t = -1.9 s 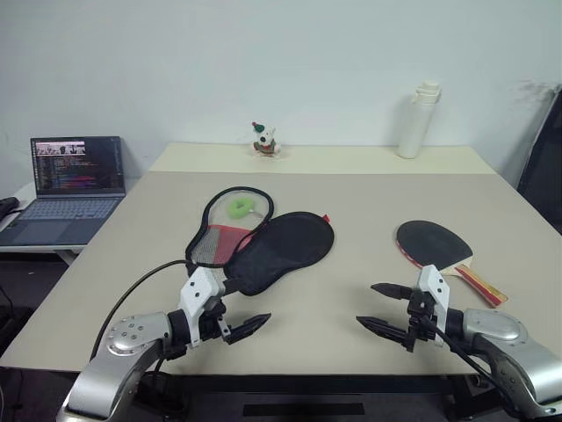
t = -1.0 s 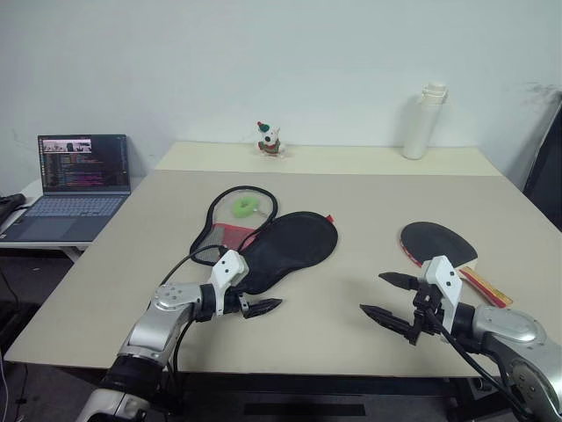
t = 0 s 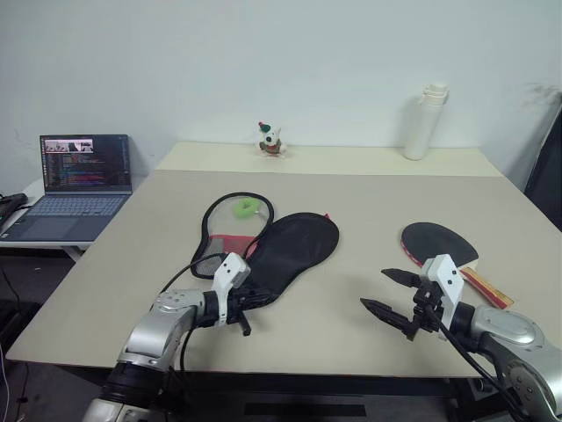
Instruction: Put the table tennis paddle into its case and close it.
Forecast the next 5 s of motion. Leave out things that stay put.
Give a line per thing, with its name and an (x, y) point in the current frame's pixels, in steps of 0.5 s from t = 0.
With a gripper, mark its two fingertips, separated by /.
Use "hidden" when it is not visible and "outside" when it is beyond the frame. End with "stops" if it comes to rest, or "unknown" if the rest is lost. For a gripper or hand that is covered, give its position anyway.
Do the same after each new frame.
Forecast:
black and red paddle case: (263, 246) (284, 241) (282, 239) (280, 239) (281, 238) (277, 237) (279, 235) (305, 240) (324, 245) stops
green ring zipper charm: (246, 207) (251, 211) (249, 212) (246, 212) (247, 211) (245, 211) (246, 211) (269, 215) (286, 217) stops
left gripper: (274, 296)/(269, 289) (326, 282)/(319, 272) (329, 285)/(310, 261) (269, 262)/(249, 241) (251, 261)/(228, 241) (252, 263)/(230, 242) (263, 270)/(242, 246) (281, 270)/(265, 242) (286, 273)/(270, 243) (284, 276)/(268, 247) (292, 274)/(278, 244)
right gripper: (360, 299)/(380, 271) (364, 297)/(385, 270) (358, 288)/(380, 264) (332, 267)/(354, 251) (317, 264)/(333, 249) (304, 260)/(312, 250) (312, 255)/(315, 249) (342, 260)/(345, 254) (359, 268)/(362, 263) (374, 254)/(394, 233) (443, 269)/(470, 258)

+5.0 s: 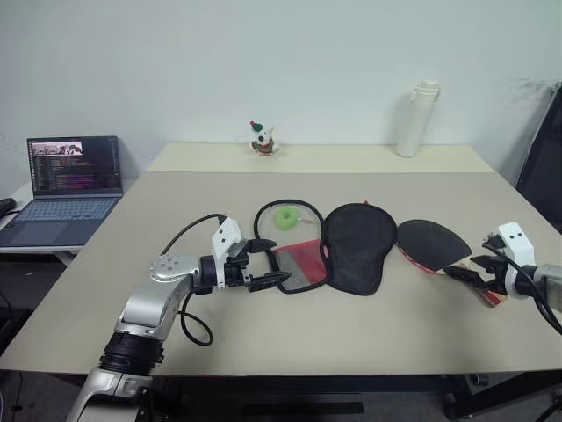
table tennis paddle: (442, 253) (441, 253) (451, 249) (438, 225) (380, 212) (359, 224) (364, 230) (356, 234) stops
left gripper: (292, 274)/(278, 244) (298, 276)/(286, 244) (298, 275)/(286, 242) (295, 277)/(283, 244) (291, 279)/(278, 246) (290, 278)/(278, 245) (291, 278)/(278, 244) (291, 279)/(278, 245) (292, 281)/(278, 248) (286, 282)/(271, 252) (269, 272)/(251, 245)
right gripper: (443, 269)/(470, 258) (443, 278)/(467, 268) (457, 274)/(472, 268) (445, 251)/(454, 247) (381, 240)/(391, 236) (355, 251)/(365, 247) (357, 255)/(367, 251) (349, 257)/(360, 254) (336, 253)/(362, 251) (331, 254)/(365, 252) (322, 247)/(353, 237)

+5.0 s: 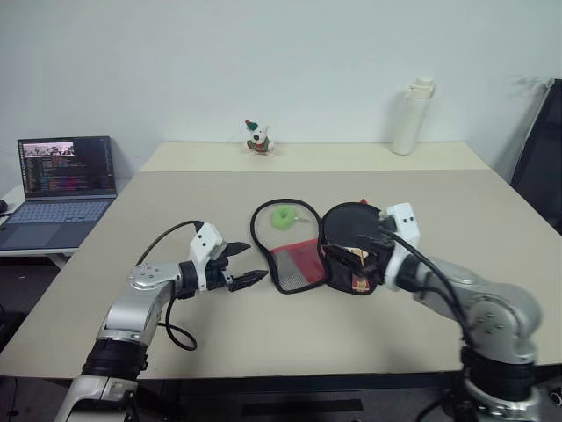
black and red paddle case: (321, 245) (320, 245) (328, 245) (355, 237) (359, 242) (362, 244) (357, 244) (350, 242) (315, 249) (300, 282) (299, 301)
table tennis paddle: (356, 238) (356, 238) (363, 238) (365, 238) (362, 238) (364, 238) (360, 238) (352, 237) (316, 245) (302, 274) (301, 290)
green ring zipper charm: (284, 217) (282, 217) (290, 216) (291, 215) (287, 216) (290, 216) (286, 217) (280, 218) (259, 221) (256, 232) (257, 240)
left gripper: (269, 272)/(251, 245) (259, 256)/(253, 249) (278, 248)/(275, 244) (330, 225)/(327, 222) (335, 216)/(333, 212) (295, 222)/(292, 218) (284, 223)/(281, 219) (276, 235)/(273, 232) (264, 272)/(262, 269) (261, 293)/(259, 290) (259, 300)/(258, 296)
right gripper: (322, 247)/(353, 237) (335, 255)/(361, 240) (342, 261)/(365, 245) (371, 267)/(396, 252) (380, 263)/(405, 252) (379, 256)/(405, 254) (367, 258)/(392, 255) (360, 258)/(372, 254) (325, 265)/(330, 261) (313, 299)/(317, 294) (311, 322)/(316, 316)

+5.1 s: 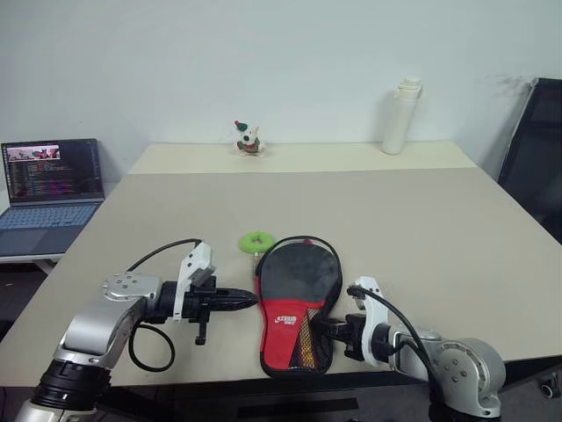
left gripper: (259, 301)/(257, 296) (261, 283)/(259, 279) (259, 260)/(254, 255) (267, 252)/(251, 241) (272, 248)/(250, 232) (269, 244)/(255, 232) (267, 239)/(261, 232) (290, 238)/(284, 232) (318, 247)/(312, 242) (345, 256)/(341, 252) (335, 247)/(327, 238)
right gripper: (311, 325)/(315, 320) (316, 295)/(334, 284) (304, 268)/(330, 255) (288, 272)/(314, 259) (279, 278)/(304, 264) (277, 285)/(300, 270) (275, 292)/(296, 275) (274, 296)/(295, 278) (275, 299)/(296, 279) (277, 302)/(297, 281) (286, 303)/(307, 281)

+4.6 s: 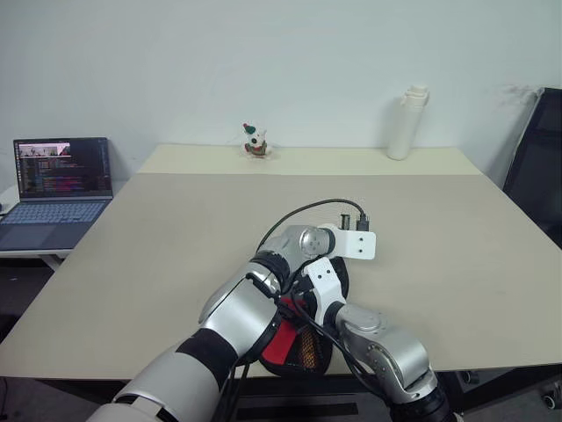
green ring zipper charm: hidden hidden (343, 257) (348, 257) (348, 258) (352, 255) (360, 265) (377, 327) (371, 385) hidden (347, 402)
left gripper: (345, 259)/(341, 256) (333, 244)/(324, 233) (321, 229)/(307, 210) (315, 265)/(302, 244) (322, 275)/(310, 253) (323, 284)/(311, 260) (321, 289)/(312, 265) (322, 292)/(317, 268) stops
right gripper: (277, 302)/(297, 281) (289, 304)/(310, 281) (301, 305)/(322, 280) (322, 267)/(344, 245) (327, 263)/(349, 245) (343, 261)/(355, 250) (361, 270)/(365, 264) (377, 338)/(382, 330) (372, 404)/(378, 392) outside (357, 375)/(358, 357)

